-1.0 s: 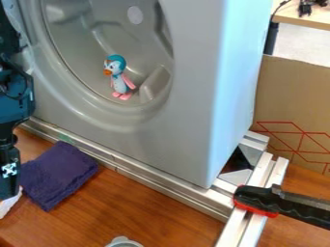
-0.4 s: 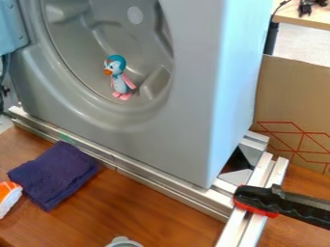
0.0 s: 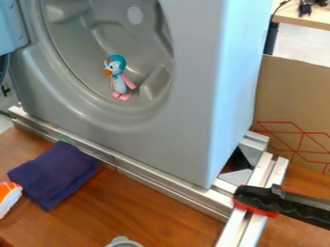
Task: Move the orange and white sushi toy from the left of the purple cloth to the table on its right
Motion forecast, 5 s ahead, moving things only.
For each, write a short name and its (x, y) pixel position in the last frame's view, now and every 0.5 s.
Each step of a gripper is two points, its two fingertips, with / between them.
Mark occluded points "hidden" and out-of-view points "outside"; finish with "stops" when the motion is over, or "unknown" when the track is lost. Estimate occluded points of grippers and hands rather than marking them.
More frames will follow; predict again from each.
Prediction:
orange and white sushi toy: (3, 200) (3, 200) (3, 200) (3, 200) (3, 200) (2, 199) hidden (47, 165) (73, 170) (72, 179) (79, 193)
black robot gripper: outside outside (0, 185)/(0, 168) (4, 200)/(0, 183) (10, 208)/(0, 191) (7, 197)/(0, 184) (0, 136)/(0, 125) (43, 170)/(26, 157) (78, 184)/(56, 169) (74, 193)/(57, 178) (80, 207)/(64, 190)

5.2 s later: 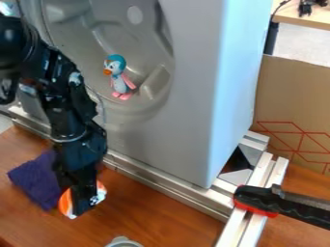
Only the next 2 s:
orange and white sushi toy: (82, 199) (87, 195) (89, 201) (89, 202) (88, 204)
black robot gripper: (82, 212)/(67, 195) (92, 207)/(73, 190) (96, 212)/(72, 195) (61, 184)/(36, 169) (26, 156)/(0, 142)

